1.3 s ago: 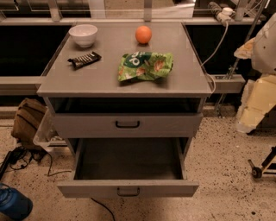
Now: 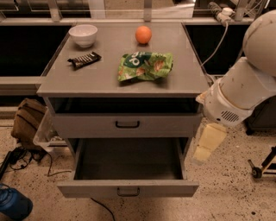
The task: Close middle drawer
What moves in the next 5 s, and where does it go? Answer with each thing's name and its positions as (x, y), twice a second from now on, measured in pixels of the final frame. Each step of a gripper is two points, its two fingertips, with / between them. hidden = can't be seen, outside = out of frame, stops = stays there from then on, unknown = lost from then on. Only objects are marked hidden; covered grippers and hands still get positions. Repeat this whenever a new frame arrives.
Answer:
gray drawer with black handle: (129, 167) (129, 167) (129, 167) (129, 167) (129, 167) (129, 167) (129, 167) (129, 167) (129, 167) (129, 167) (129, 156)
robot gripper: (196, 99)/(196, 162) (186, 119)/(184, 186) (174, 135)/(170, 203) (162, 150)/(158, 215) (151, 167)/(149, 219) (143, 183)/(143, 219) (141, 185)/(142, 219) (140, 191)/(141, 219) (139, 194)/(140, 219) (140, 193)/(140, 219) (146, 181)/(142, 219)

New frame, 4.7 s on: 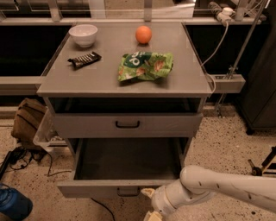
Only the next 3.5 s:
gray drawer with black handle: (129, 167) (129, 155) (129, 153) (129, 143) stops
robot gripper: (141, 190)/(141, 219) (146, 180)/(143, 219) (148, 174)/(144, 213) (152, 162)/(147, 197) (159, 164)/(150, 200) (174, 167)/(159, 204) (199, 170)/(175, 210) (216, 172)/(186, 215)

